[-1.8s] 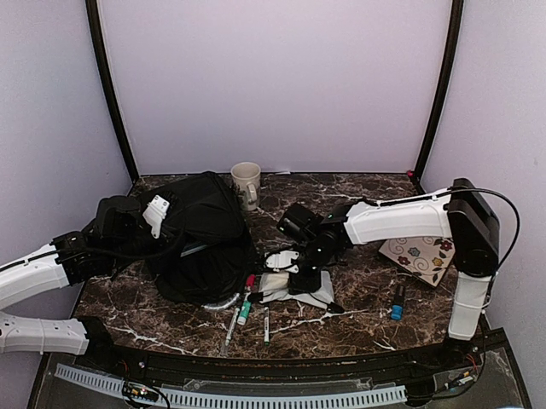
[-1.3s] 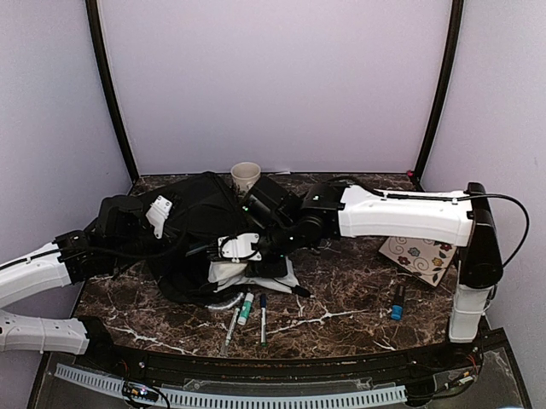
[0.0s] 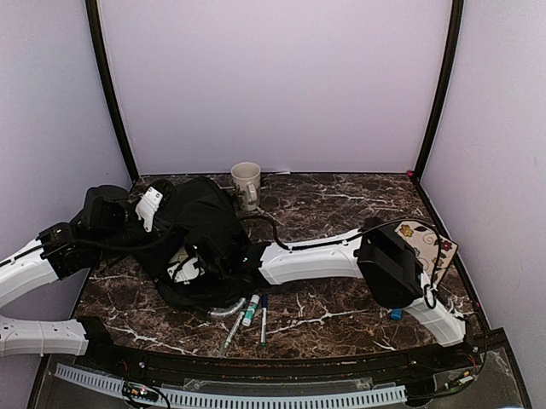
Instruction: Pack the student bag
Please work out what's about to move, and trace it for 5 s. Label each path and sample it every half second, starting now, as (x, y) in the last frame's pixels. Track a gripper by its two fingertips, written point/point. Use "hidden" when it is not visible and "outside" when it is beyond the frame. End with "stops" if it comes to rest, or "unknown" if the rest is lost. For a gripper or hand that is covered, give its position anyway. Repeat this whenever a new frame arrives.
robot's left gripper: (179, 230)/(180, 230) (180, 233)/(180, 233) (180, 233)/(180, 233) (177, 231)/(178, 231) (180, 237)/(181, 237) (185, 268)/(196, 272) (160, 275)/(190, 273) (138, 303)/(166, 302) (152, 297)/(170, 298) (145, 301)/(166, 302) (137, 298)/(161, 304)
robot's right gripper: (194, 253)/(190, 243) (182, 246)/(179, 234) (195, 254)/(188, 233) (208, 279)/(197, 254) (228, 307)/(216, 276) (274, 250)/(279, 224) (268, 269)/(276, 252) (244, 243)/(252, 235) (255, 234)/(264, 228) (259, 230)/(266, 221) (250, 244)/(256, 233)

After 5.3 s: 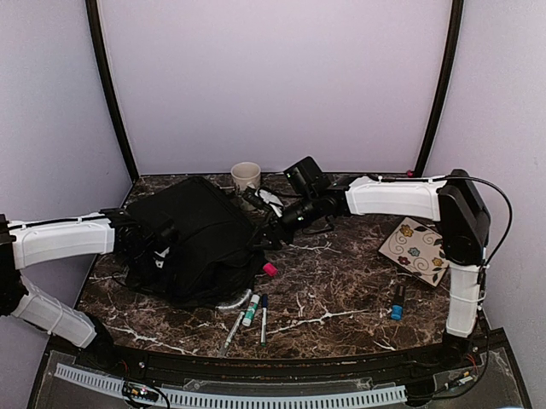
pink-capped highlighter: (267, 268) (269, 266) (271, 265) (275, 260) (279, 254) stops
robot's left gripper: (150, 294)/(170, 297) (154, 296)/(172, 299) (165, 290)/(184, 292) (182, 283)/(199, 284) (169, 272)/(185, 271) (170, 290)/(183, 290) (181, 292)/(188, 293) (179, 292)/(180, 292) (184, 300)/(185, 300) (210, 307)/(211, 307) (221, 301)/(225, 303)
robot's right gripper: (249, 247)/(255, 236) (248, 249)/(253, 238) (247, 257)/(252, 244) (247, 258)/(253, 245) (249, 256)/(255, 242) (249, 256)/(255, 243) (249, 257)/(255, 243) (221, 228)/(228, 216) (188, 247)/(195, 239) stops

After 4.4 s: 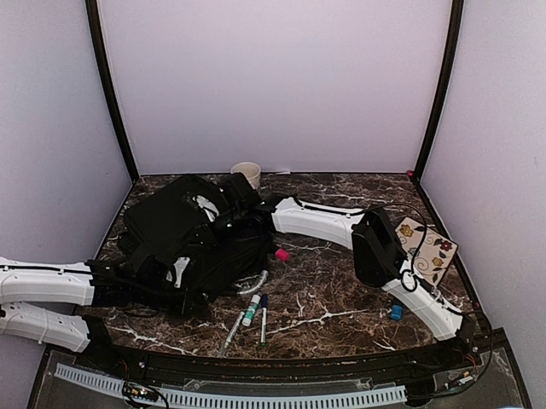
robot's left gripper: (206, 308)/(207, 308) (222, 302)/(224, 303) (197, 260)/(210, 270) (204, 266)/(214, 286) (201, 270)/(208, 292) (205, 274)/(208, 284) (208, 269)/(208, 270) stops
robot's right gripper: (186, 247)/(194, 241) (187, 247)/(195, 240) (220, 236)/(228, 225) (277, 251)/(288, 226) (276, 276)/(279, 261) (267, 268)/(270, 258) (244, 270)/(247, 266) (228, 279)/(232, 274) (222, 289)/(228, 280) (216, 284)/(223, 276) (228, 286)/(229, 284)

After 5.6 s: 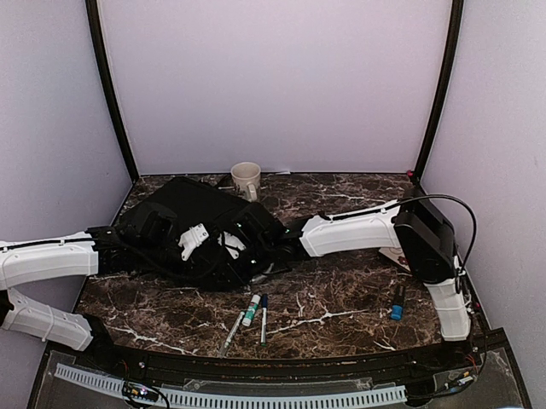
robot's left gripper: (210, 267)/(211, 267) (211, 267)/(211, 268) (212, 260)/(217, 271) (214, 268)/(220, 283) (224, 273)/(224, 274) (223, 268)/(228, 284) (227, 277)/(228, 279) (227, 278)/(228, 279) (226, 278)/(227, 279) (227, 278)/(227, 279) (220, 278)/(221, 279)
robot's right gripper: (214, 283)/(222, 275) (218, 282)/(219, 280) (224, 283)/(225, 282) (225, 285)/(225, 284) (237, 282)/(238, 282) (247, 283)/(247, 283) (253, 282)/(254, 280) (251, 283)/(253, 279) (249, 282)/(250, 281) (263, 278)/(264, 278) (289, 254)/(289, 254)

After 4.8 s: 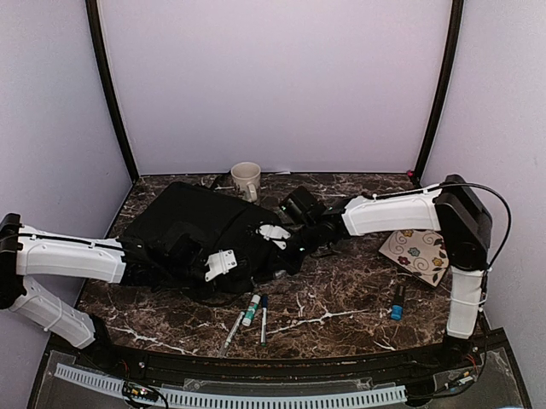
robot's right gripper: (270, 267)/(270, 266) (277, 281)/(279, 277) (246, 293)/(251, 281) (243, 285)/(247, 280) (251, 284)/(251, 284) (254, 285)/(254, 285) (241, 290)/(245, 282) (238, 285)/(243, 278) (239, 284)/(241, 281) (242, 287)/(243, 284) (244, 283)/(247, 278)

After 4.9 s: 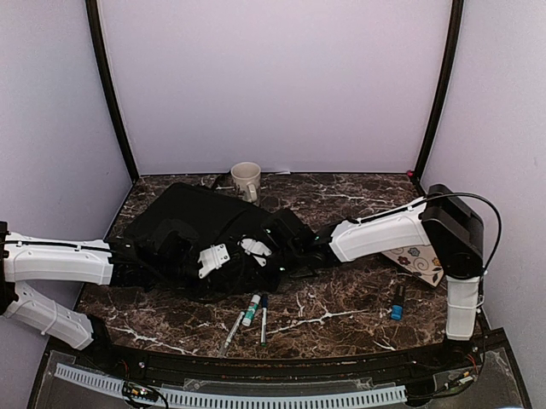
robot's left gripper: (224, 278)/(224, 279) (224, 278)/(224, 279) (224, 278)/(224, 279) (224, 278)/(224, 279) (226, 278)/(226, 279) (227, 278)/(227, 278) (227, 277)/(227, 278) (229, 276)/(229, 277) (216, 257)/(230, 286) (237, 275)/(246, 303) (240, 278)/(241, 279)
robot's right gripper: (243, 283)/(246, 278) (245, 283)/(246, 282) (256, 281)/(256, 280) (282, 266)/(282, 266) (252, 284)/(256, 276) (241, 283)/(246, 277) (250, 281)/(250, 280) (259, 270)/(260, 270) (268, 280)/(268, 280) (262, 292)/(263, 292) (270, 287)/(271, 287)

